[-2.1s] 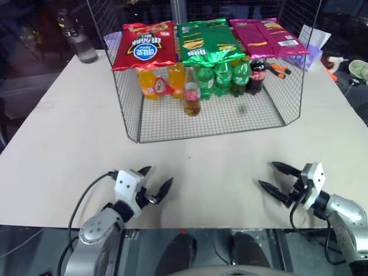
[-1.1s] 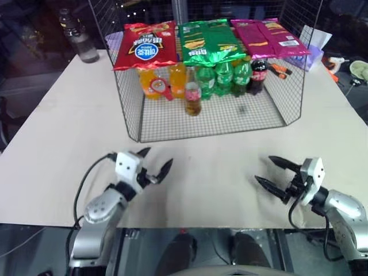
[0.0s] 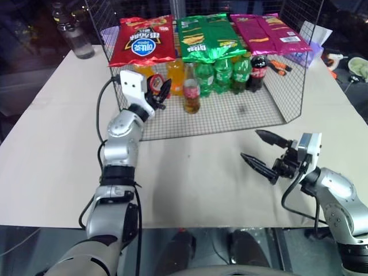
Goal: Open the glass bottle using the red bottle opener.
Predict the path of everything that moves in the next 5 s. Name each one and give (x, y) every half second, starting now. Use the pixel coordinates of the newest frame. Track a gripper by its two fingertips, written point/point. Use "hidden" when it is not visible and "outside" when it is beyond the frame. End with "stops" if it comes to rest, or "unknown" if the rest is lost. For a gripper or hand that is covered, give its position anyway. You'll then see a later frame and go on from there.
red bottle opener: (158, 86) (165, 88) (169, 89) (182, 96) (230, 129) (234, 130) (233, 129) (232, 127) (223, 126) (213, 125) (210, 123)
left gripper: (153, 76)/(171, 79) (163, 78)/(168, 80) (167, 80)/(171, 80) (172, 79)/(176, 80) (182, 82)/(188, 84) (185, 105)/(192, 109) (181, 113)/(187, 116) (176, 120)/(183, 124) (185, 121)/(191, 125) (193, 122)/(199, 126) (195, 120)/(200, 122)
right gripper: (255, 131)/(240, 153) (254, 132)/(238, 155) (251, 133)/(236, 156) (251, 134)/(236, 156) (251, 134)/(235, 156) (252, 133)/(235, 151) (244, 130)/(233, 142) (237, 128)/(232, 133) (229, 128)/(224, 134) (221, 127)/(216, 134) (218, 125)/(213, 133)

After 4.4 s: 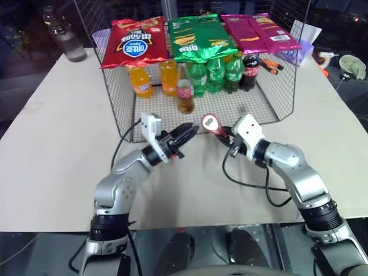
red bottle opener: (214, 125) (211, 123) (207, 121) (206, 122) (206, 128) (206, 133) (208, 133) (211, 129) (246, 110) (250, 111) (248, 112)
left gripper: (193, 123)/(199, 126) (194, 120)/(200, 123) (196, 117)/(201, 119) (197, 118)/(202, 120) (198, 122)/(203, 124) (199, 126)/(204, 128) (201, 126)/(206, 128) (205, 121)/(210, 122) (179, 90)/(195, 95) (176, 92)/(198, 98) (179, 88)/(200, 91)
right gripper: (221, 128)/(216, 134) (219, 125)/(213, 133) (216, 123)/(210, 132) (214, 124)/(209, 134) (215, 130)/(208, 141) (216, 135)/(208, 148) (218, 142)/(211, 149) (219, 139)/(212, 144) (250, 121)/(244, 124) stops

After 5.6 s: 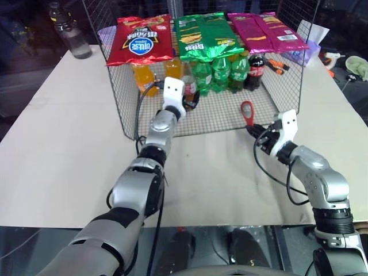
red bottle opener: (248, 113) (248, 113) (252, 113) (252, 113) (255, 112) (258, 111) (258, 111) (258, 112) (258, 111) (257, 111) (250, 110)
glass bottle: (189, 86) (186, 86) (185, 86) (192, 94) (199, 109) (205, 125) (204, 132) stops
red metal bottle cap: hidden hidden hidden (187, 74) (194, 84) (204, 100) (204, 110) (205, 109) stops
left gripper: (179, 88)/(198, 91) (178, 85)/(196, 89) (176, 84)/(193, 87) (184, 91)/(203, 96) (191, 105)/(212, 115) (197, 119)/(219, 134) (198, 118)/(220, 138) (199, 108)/(221, 126) (200, 107)/(223, 126) (202, 109)/(222, 124) (205, 112)/(219, 121)
right gripper: (251, 124)/(246, 126) (252, 124)/(247, 126) (256, 124)/(251, 126) (255, 123)/(250, 126) (258, 122)/(253, 125) (262, 121)/(256, 124) (262, 121)/(256, 124) (262, 122)/(256, 124) (262, 121)/(256, 124) (261, 121)/(256, 124) (255, 118)/(250, 121)

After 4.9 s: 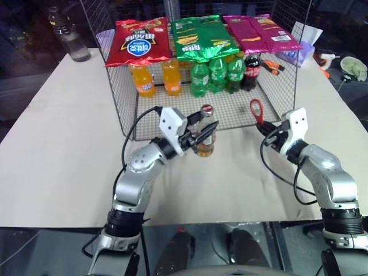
red bottle opener: (257, 111) (222, 104) (217, 112) (213, 113) (214, 110) (221, 94) (233, 99) (222, 105) (229, 106) stops
right gripper: (261, 121)/(256, 124) (231, 108)/(228, 112) (227, 110)/(225, 118) (221, 112)/(220, 119) (224, 105)/(224, 114) (233, 87)/(234, 97) (244, 94)/(244, 104) (233, 97)/(234, 108) (240, 99)/(241, 109) stops

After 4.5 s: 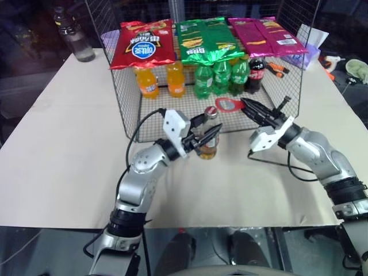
red bottle opener: (229, 105) (228, 106) (227, 107) (228, 103) (227, 106) (228, 107) (230, 104) (233, 98) (234, 104) (234, 121) (234, 139)
red metal bottle cap: (211, 110) (211, 110) (211, 110) (211, 110) (211, 110) (211, 111) (205, 127) (193, 160) (186, 172) stops
left gripper: (208, 115)/(223, 124) (208, 115)/(222, 124) (208, 115)/(222, 124) (208, 115)/(222, 124) (208, 115)/(222, 124) (208, 115)/(222, 124) (208, 115)/(222, 124) (208, 115)/(223, 124) (203, 116)/(218, 126) (190, 119)/(208, 132) (177, 122)/(197, 137)
right gripper: (240, 98)/(241, 109) (239, 99)/(240, 110) (238, 99)/(239, 111) (240, 96)/(240, 108) (238, 99)/(239, 111) (240, 100)/(241, 111) (242, 98)/(242, 108) (246, 92)/(244, 103) (247, 98)/(244, 110) (249, 115)/(243, 128) (252, 132)/(242, 146)

